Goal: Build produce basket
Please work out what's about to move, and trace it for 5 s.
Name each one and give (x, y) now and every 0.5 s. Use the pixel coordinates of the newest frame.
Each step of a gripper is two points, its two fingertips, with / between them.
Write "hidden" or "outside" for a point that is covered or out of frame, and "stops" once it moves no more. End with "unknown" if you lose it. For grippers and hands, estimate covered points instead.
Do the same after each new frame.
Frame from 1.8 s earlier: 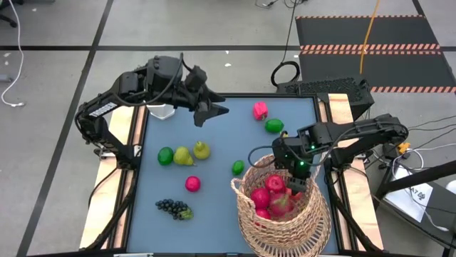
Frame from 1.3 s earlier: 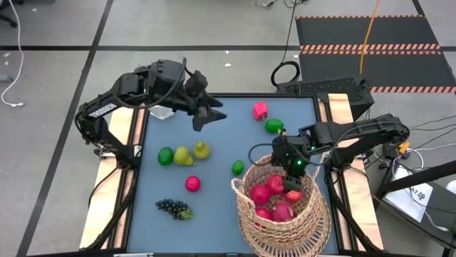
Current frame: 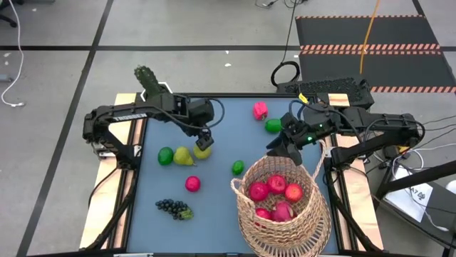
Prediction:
yellow-green pear: (202, 150) (202, 150) (202, 150) (202, 150) (202, 150) (202, 150) (202, 150) (202, 150) (206, 147) (214, 140) (222, 133)
robot's left gripper: (201, 132)/(208, 142) (201, 133)/(211, 138) (196, 133)/(208, 134) (191, 140)/(203, 142) (192, 141)/(203, 143) (194, 141)/(201, 142) (192, 142)/(199, 143) (196, 142)/(200, 143) (199, 142)/(199, 142) (201, 137)/(201, 138) (213, 129)/(213, 129)
robot's right gripper: (267, 154)/(267, 149) (279, 149)/(278, 143) (294, 147)/(293, 140) (295, 147)/(293, 140) (295, 146)/(293, 140) (294, 145)/(293, 138) (294, 145)/(293, 138) (294, 145)/(293, 139) (294, 145)/(293, 139) (294, 145)/(293, 138) (280, 139)/(279, 133)

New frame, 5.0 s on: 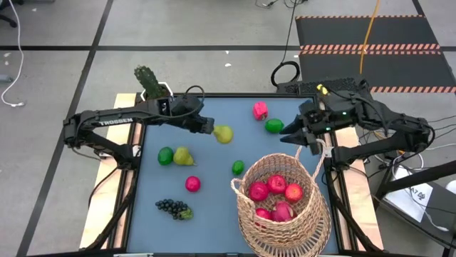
yellow-green pear: (222, 133) (232, 116) (232, 122) (228, 131) (228, 136) (229, 137) (224, 143) (221, 135) (215, 121) (205, 128) (195, 135)
small green lime: (238, 168) (238, 168) (238, 168) (238, 168) (238, 168) (239, 168) (243, 172) (250, 170) (256, 163) hidden hidden
robot's left gripper: (213, 129)/(213, 129) (219, 112)/(219, 112) (219, 117)/(219, 117) (216, 125)/(217, 126) (217, 130)/(217, 130) (219, 129)/(219, 130) (219, 129)/(219, 131) (215, 129)/(216, 130) (204, 129)/(207, 135) (199, 120)/(205, 124) (195, 118)/(201, 129)
robot's right gripper: (280, 139)/(279, 133) (264, 134)/(264, 128) (242, 122)/(244, 112) (222, 131)/(224, 117) (223, 139)/(223, 126) (223, 138)/(223, 127) (223, 138)/(223, 128) (224, 138)/(224, 131) (231, 137)/(232, 132) (231, 124)/(234, 120) (236, 131)/(238, 127)

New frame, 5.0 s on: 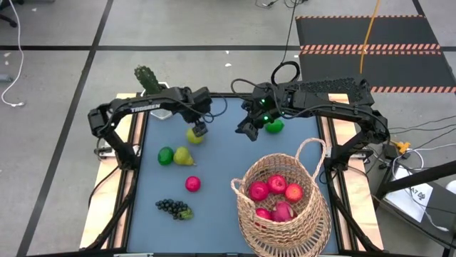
yellow-green pear: (195, 135) (203, 136) (205, 137) (202, 137) (197, 140) (196, 141) (196, 142) (196, 143) (196, 143) (208, 132) (225, 114)
robot's left gripper: (195, 118)/(201, 129) (195, 124)/(203, 135) (194, 125)/(205, 131) (197, 129)/(213, 133) (189, 132)/(205, 138) (188, 132)/(202, 142) (189, 135)/(202, 146) (191, 136)/(203, 147) (191, 137)/(204, 148) (195, 129)/(208, 140) (218, 109)/(228, 120)
robot's right gripper: (236, 131)/(238, 127) (237, 132)/(239, 127) (237, 132)/(239, 128) (237, 133)/(239, 129) (238, 137)/(240, 132) (239, 137)/(240, 133) (239, 137)/(240, 133) (239, 137)/(241, 133) (239, 137)/(241, 133) (238, 136)/(240, 132) (231, 100)/(232, 96)

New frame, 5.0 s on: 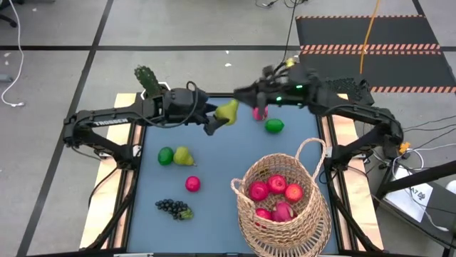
yellow-green pear: (227, 113) (235, 106) (237, 106) (237, 106) (237, 107) (239, 109) (246, 110) (268, 116) (279, 118) (288, 121) (294, 131)
robot's left gripper: (220, 108)/(229, 120) (231, 97)/(237, 115) (232, 99)/(237, 116) (232, 99)/(237, 116) (232, 100)/(237, 116) (232, 105)/(237, 121) (230, 113)/(235, 129) (228, 116)/(234, 131) (227, 113)/(234, 128) (227, 113)/(234, 129) (226, 109)/(234, 125)
robot's right gripper: (232, 96)/(234, 92) (250, 87)/(252, 75) (243, 92)/(243, 83) (243, 90)/(243, 88) (243, 89)/(243, 89) (243, 90)/(243, 90) (252, 92)/(252, 92) (280, 107)/(280, 107) (292, 111)/(292, 111) (301, 111)/(301, 111) (301, 111)/(301, 111)

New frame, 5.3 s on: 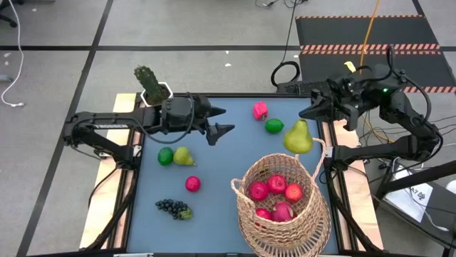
yellow-green pear: (298, 137) (290, 147) (283, 170) (281, 180) (277, 188) (274, 196) stops
robot's left gripper: (226, 111)/(235, 126) (226, 112)/(234, 127) (219, 128)/(227, 143) (222, 128)/(229, 144) (221, 128)/(229, 143) (222, 133)/(229, 148) (215, 141)/(224, 154) (204, 153)/(211, 169) (197, 151)/(192, 169) (194, 153)/(189, 168) (200, 160)/(195, 170)
robot's right gripper: (300, 115)/(300, 115) (290, 122)/(290, 122) (276, 159)/(276, 159) (269, 173)/(269, 172) (264, 186)/(264, 186) (267, 192)/(265, 188) (273, 182)/(270, 177) (275, 168)/(272, 163) (272, 165)/(271, 160) (270, 157)/(268, 152) (270, 156)/(268, 151)

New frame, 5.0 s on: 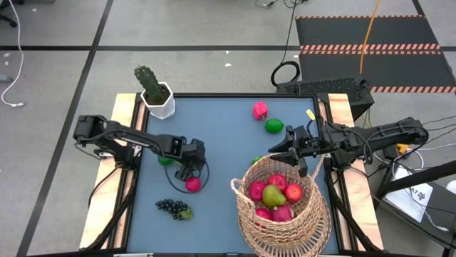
yellow-green pear: hidden hidden hidden hidden (181, 158) (181, 158) (181, 158) (180, 158) (190, 156) (209, 146) (222, 138)
robot's left gripper: (200, 160)/(195, 170) (199, 162)/(196, 168) (197, 163)/(194, 168) (194, 166)/(194, 167) (199, 160)/(197, 166) (198, 159)/(195, 167) (196, 162)/(195, 167) (195, 164)/(195, 165) (204, 159)/(204, 160) (228, 143)/(228, 143) (242, 114)/(242, 114)

